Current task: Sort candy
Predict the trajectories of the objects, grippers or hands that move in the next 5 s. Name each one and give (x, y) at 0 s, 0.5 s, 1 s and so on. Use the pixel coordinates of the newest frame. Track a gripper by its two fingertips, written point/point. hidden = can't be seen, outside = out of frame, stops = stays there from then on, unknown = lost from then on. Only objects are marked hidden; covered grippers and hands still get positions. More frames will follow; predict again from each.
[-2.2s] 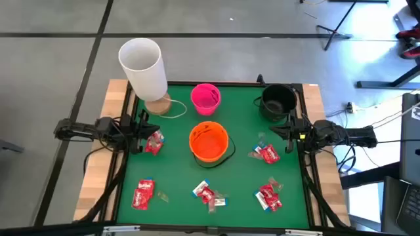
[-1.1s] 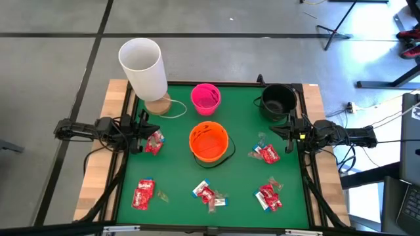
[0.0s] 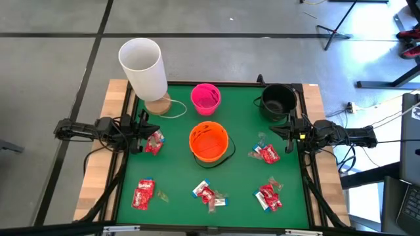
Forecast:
robot's left gripper: (159, 128)/(159, 128) (159, 128)/(159, 128) (158, 124)/(158, 124) (157, 112)/(157, 112) (157, 111)/(157, 111) (158, 111)/(158, 111) (151, 124)/(154, 128) (151, 127)/(156, 132) (151, 130)/(157, 134) (152, 130)/(157, 134) (155, 131)/(160, 135)

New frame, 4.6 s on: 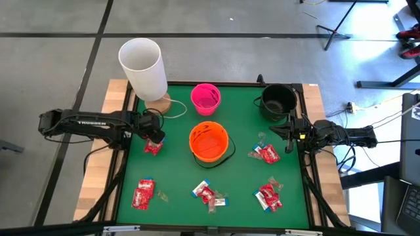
clear-wrapped candy: hidden hidden hidden hidden hidden (180, 122) (188, 109) (202, 95) (207, 93) (207, 97) (207, 102)
robot's left gripper: (152, 131)/(158, 134) (156, 131)/(161, 135) (157, 132)/(161, 136) (155, 134)/(159, 138) (160, 135)/(161, 135) (178, 124)/(178, 124) (191, 100)/(191, 100) (205, 88)/(205, 88) (209, 87)/(209, 87) (208, 89)/(208, 89) (206, 85)/(208, 90)

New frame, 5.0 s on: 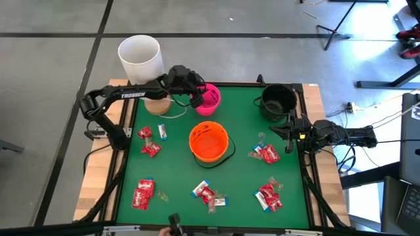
robot's left gripper: (206, 85)/(208, 90) (196, 86)/(199, 92) (173, 111)/(176, 117) (165, 120)/(168, 126) (158, 130)/(161, 135) (147, 135)/(152, 139) (148, 140)/(152, 144) stops

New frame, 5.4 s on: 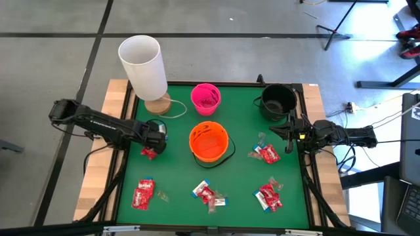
clear-wrapped candy: hidden hidden (194, 101) (203, 90) (205, 92) (208, 95) (209, 95) (208, 94) (206, 98) (205, 102) (205, 102)
robot's left gripper: (153, 142)/(153, 142) (172, 125)/(172, 125) (195, 96)/(195, 96) (201, 91)/(201, 91) (204, 94)/(204, 94) (206, 98)/(206, 98) (206, 97)/(206, 97) (205, 95)/(205, 95) stops

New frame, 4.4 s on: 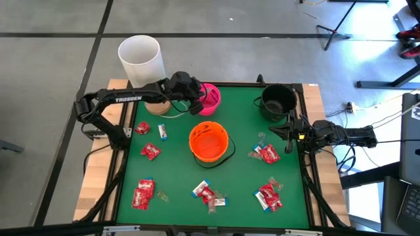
robot's left gripper: (204, 94)/(204, 94) (203, 95)/(203, 95) (201, 92)/(203, 96) (200, 90)/(203, 95) (193, 94)/(195, 100) (189, 102)/(191, 108) (175, 105)/(178, 110) (167, 109)/(170, 114) (166, 114)/(169, 118) stops

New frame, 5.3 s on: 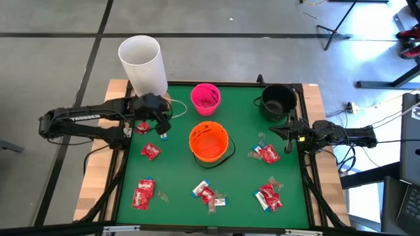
white and blue candy bar: (163, 132) (163, 132) (163, 132) (163, 132) (163, 132) (163, 132) hidden hidden (181, 128) (191, 117) (197, 109)
robot's left gripper: (170, 111)/(173, 116) (172, 112)/(174, 117) (167, 114)/(169, 119) (162, 124)/(165, 129) (161, 122)/(167, 129) (158, 129)/(166, 133) (161, 131)/(167, 135) (167, 135)/(168, 136) (179, 128)/(179, 128) (191, 117)/(191, 118) (196, 109)/(196, 110)
robot's right gripper: (269, 128)/(269, 128) (274, 118)/(274, 118) (285, 107)/(285, 107) (283, 106)/(283, 105) (281, 110)/(282, 106) (280, 111)/(282, 106) (280, 110)/(282, 106) (281, 109)/(282, 105) (281, 108)/(283, 104) (270, 111)/(272, 106) (252, 111)/(256, 104)

